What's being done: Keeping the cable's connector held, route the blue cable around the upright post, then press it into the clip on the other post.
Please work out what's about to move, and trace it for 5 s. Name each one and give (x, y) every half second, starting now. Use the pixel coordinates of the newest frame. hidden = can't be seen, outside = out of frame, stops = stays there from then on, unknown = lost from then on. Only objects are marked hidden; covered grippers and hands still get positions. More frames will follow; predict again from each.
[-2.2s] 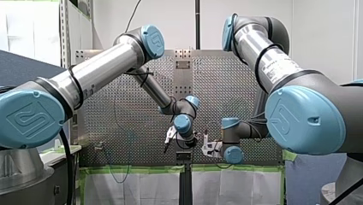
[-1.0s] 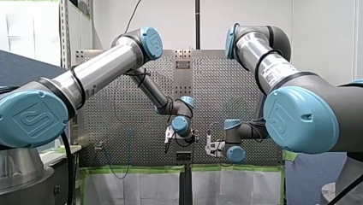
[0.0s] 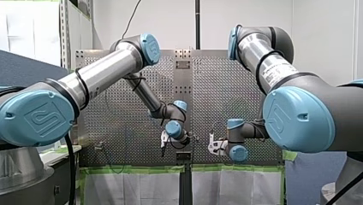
thin blue cable: (126, 142) (139, 161) (152, 172) stops
robot's left gripper: (188, 141) (186, 140) (185, 135) (187, 137) (185, 141) (193, 140) (191, 145) (191, 143) (195, 139) stops
robot's right gripper: (223, 143) (225, 141) (229, 139) (230, 139) (231, 142) stops

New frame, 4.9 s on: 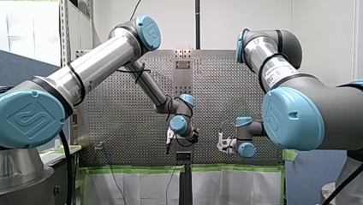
robot's left gripper: (197, 138) (196, 132) (191, 119) (184, 111) (178, 107) (170, 103) (166, 96) stops

